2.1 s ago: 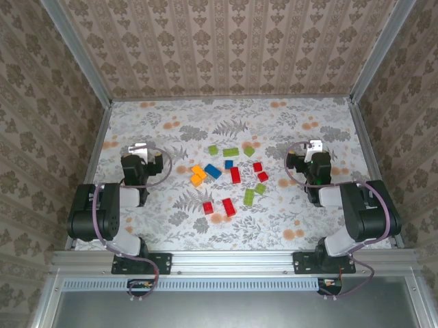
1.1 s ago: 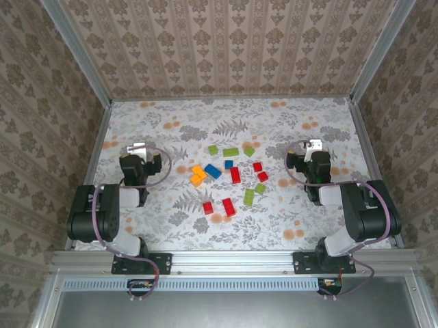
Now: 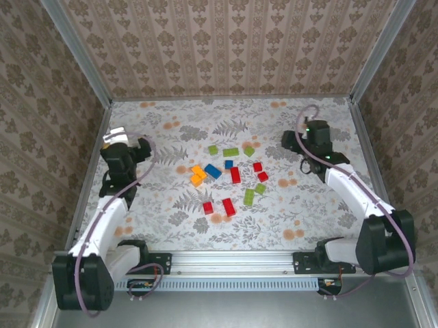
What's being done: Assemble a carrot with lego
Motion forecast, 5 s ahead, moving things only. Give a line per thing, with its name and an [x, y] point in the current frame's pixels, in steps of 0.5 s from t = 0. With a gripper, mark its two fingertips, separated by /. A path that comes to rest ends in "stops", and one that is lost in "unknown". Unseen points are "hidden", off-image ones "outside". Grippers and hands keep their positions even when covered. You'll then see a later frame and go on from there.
long red lego brick: [229, 207] [229, 207] hidden [229, 208] [229, 208] [229, 208] [225, 206] [218, 204] [213, 202] stops
robot's left gripper: [113, 145]/[139, 137] [116, 159]/[140, 148] [122, 175]/[145, 165] stops
robot's right gripper: [287, 136]/[306, 140] [232, 191]/[250, 185] [224, 212]/[239, 204] [220, 209]/[233, 202] [221, 208]/[234, 201] [224, 207]/[236, 202] [226, 206]/[235, 202] [222, 205]/[230, 202] [206, 202]/[214, 199] stops

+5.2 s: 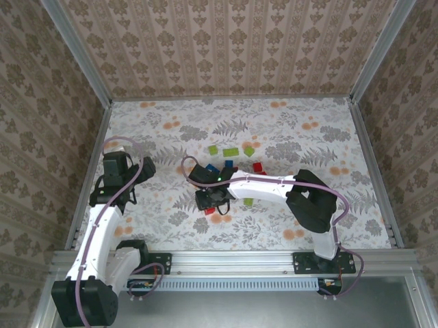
long red lego brick: [209, 204] [208, 206] [208, 209] hidden hidden hidden hidden hidden [237, 219] hidden hidden
robot's right gripper: [203, 205]/[211, 202] [204, 207]/[212, 204] [204, 208]/[211, 206] [209, 205]/[215, 200] [215, 198]/[221, 193] [240, 215]/[247, 211] [235, 217]/[242, 214] [232, 217]/[242, 212] [232, 217]/[242, 213] [234, 217]/[242, 213] [236, 214]/[244, 211]

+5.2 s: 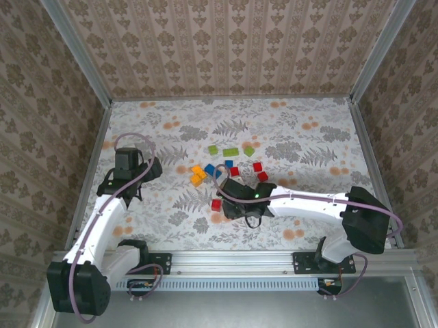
long red lego brick: hidden hidden [218, 206] [216, 205] [213, 203] [209, 201] stops
robot's right gripper: [229, 209]/[236, 207] [214, 205]/[222, 204] [215, 203]/[222, 203] [213, 202]/[220, 202] [209, 199]/[216, 200] [205, 199]/[213, 199] stops

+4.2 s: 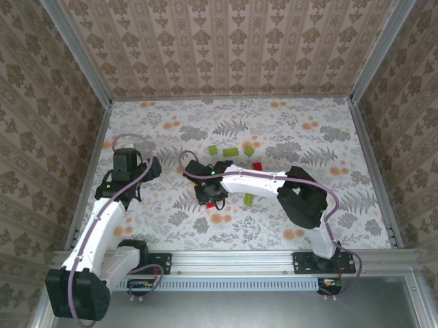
long red lego brick: [209, 200] [208, 201] [208, 201] [211, 203] [215, 206] stops
robot's right gripper: [205, 201]/[213, 199] [204, 201]/[212, 199] [205, 203]/[211, 198] [206, 204]/[212, 199] [212, 216]/[224, 204] [211, 213]/[225, 199] [218, 201]/[221, 199] [219, 204]/[221, 201] [219, 205]/[222, 203] [216, 203]/[223, 197] [223, 171]/[238, 164]

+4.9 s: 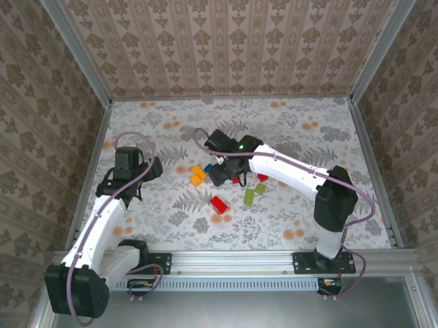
long red lego brick: [235, 175] [235, 175] [235, 175] [236, 175] [237, 176] [233, 184] [224, 200] stops
robot's right gripper: [218, 178]/[232, 170] [228, 170]/[242, 165] [228, 172]/[242, 167] [230, 175]/[242, 171] [233, 176]/[241, 174] [227, 183]/[234, 180] [221, 203]/[227, 198] [221, 204]/[227, 199] [220, 204]/[226, 199] stops

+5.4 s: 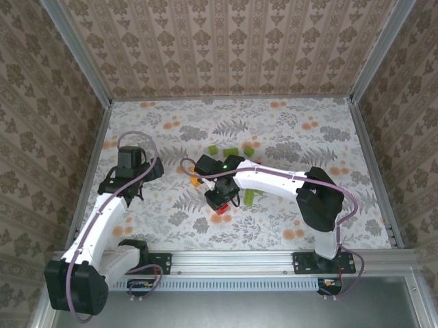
robot's right gripper: [216, 205]/[221, 201] [216, 206]/[222, 201] [216, 206]/[221, 201] [216, 205]/[221, 201] [217, 207]/[222, 202] [217, 208]/[222, 203] [216, 206]/[221, 202] [216, 206]/[220, 201] [216, 209]/[222, 200] [216, 209]/[226, 195] [240, 175]/[255, 166]

